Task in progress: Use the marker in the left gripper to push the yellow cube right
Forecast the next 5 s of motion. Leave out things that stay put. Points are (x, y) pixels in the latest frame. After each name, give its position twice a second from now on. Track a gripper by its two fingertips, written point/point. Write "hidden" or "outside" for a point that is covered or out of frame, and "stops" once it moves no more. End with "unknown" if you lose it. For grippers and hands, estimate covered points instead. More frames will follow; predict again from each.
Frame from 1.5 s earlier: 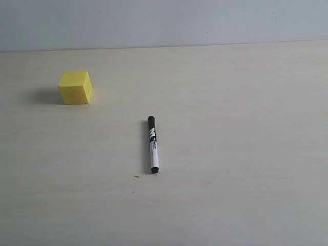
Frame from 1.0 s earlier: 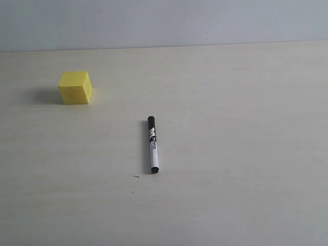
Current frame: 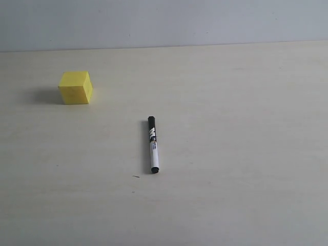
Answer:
robot's left gripper: outside (10, 71)/(49, 71) (44, 71)/(79, 71) (57, 71)/(86, 70) (98, 100)/(128, 102) (118, 132)/(149, 135) (131, 140)/(164, 145) (140, 138)/(172, 142) (142, 146)/(175, 144) (138, 152)/(170, 147) (137, 152)/(170, 149)

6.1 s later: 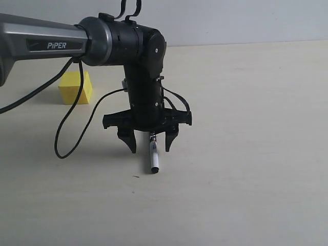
black and white marker: (153, 145) (153, 145) (153, 145) (153, 145) (153, 145) (153, 145) (152, 145) (154, 132) (115, 74) (43, 19) (4, 68)
robot's left gripper: (135, 151)/(167, 150) (135, 151)/(167, 150) (137, 152)/(169, 152) (145, 152)/(162, 152) (143, 152)/(164, 152) (142, 155)/(163, 155) (143, 155)/(163, 154) (146, 153)/(155, 155) (85, 37)/(93, 43) (32, 24)/(39, 30) outside

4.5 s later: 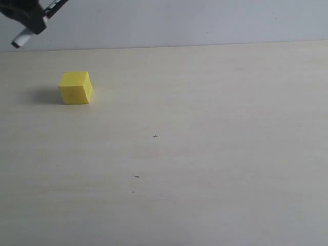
black and white marker: (43, 19) (4, 68) (3, 79) (23, 83) (44, 86) (58, 85) (62, 76) (69, 73) (81, 77) (104, 85) (100, 82)
yellow cube: (75, 88) (75, 88) (75, 88) (85, 87) (95, 86) (104, 85) (112, 83) (123, 82) (138, 83) (148, 84) (152, 83)
robot's left gripper: (32, 24)/(39, 30) outside outside (6, 86)/(4, 92) (16, 89)/(14, 95) (41, 87)/(39, 93) (67, 78)/(66, 84) (78, 73)/(76, 79) (77, 75)/(75, 82) (103, 83)/(100, 90) (89, 78)/(88, 85)

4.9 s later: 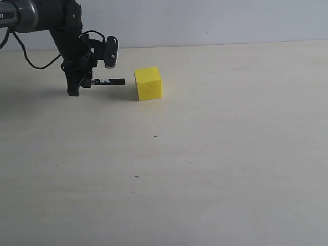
black and white marker: (94, 82) (124, 80) (119, 81) (116, 81) (118, 78) (121, 82) (130, 81) (140, 79) (147, 76) (168, 70) (151, 69)
yellow cube: (148, 84) (166, 83) (168, 82) (169, 82) (169, 82) (169, 82) (178, 82) (189, 83) (196, 80) (199, 80) (199, 80)
robot's left gripper: (88, 80)/(87, 86) (117, 77)/(116, 83) (102, 77)/(101, 84) (109, 79)/(108, 85) (110, 77)/(108, 84) (115, 82)/(114, 88) (141, 80)/(140, 87) (133, 78)/(133, 85) (139, 74)/(138, 81) (158, 67)/(157, 74) (143, 63)/(143, 71)

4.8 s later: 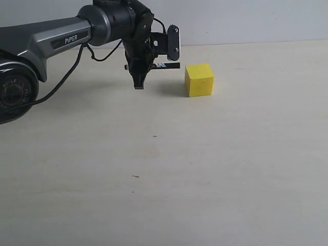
black and white marker: (153, 66) (150, 73) (169, 77) (170, 76) (170, 74) (171, 73) (173, 73) hidden hidden hidden hidden
yellow cube: (199, 80) (199, 80) (217, 79) (217, 79) (217, 79) (217, 79) (217, 79) (217, 79) (217, 79) (219, 79) (223, 78)
robot's left gripper: (145, 64)/(144, 71) (141, 71)/(141, 78) (161, 74)/(160, 81) (151, 75)/(151, 82) (157, 69)/(157, 76) (161, 70)/(161, 78) (163, 68)/(163, 76) (161, 65)/(162, 73) (163, 76)/(164, 84) (172, 79)/(172, 87) (170, 79)/(171, 87)

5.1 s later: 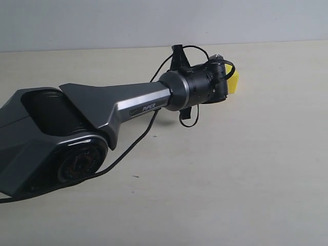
black and white marker: hidden hidden hidden hidden hidden hidden (203, 76) (199, 87) (189, 100) (173, 115) (158, 130)
yellow cube: (224, 78) (227, 78) (229, 78) (230, 78) (235, 78) (248, 77) stops
robot's left gripper: (172, 78)/(173, 86) (170, 75)/(172, 82) (168, 77)/(170, 84) (170, 76)/(172, 84) (185, 81)/(187, 88) (182, 72)/(185, 80) (196, 78)/(203, 83) (192, 92)/(199, 95) (185, 92)/(192, 97) (154, 109)/(163, 111) (156, 144)/(166, 143)

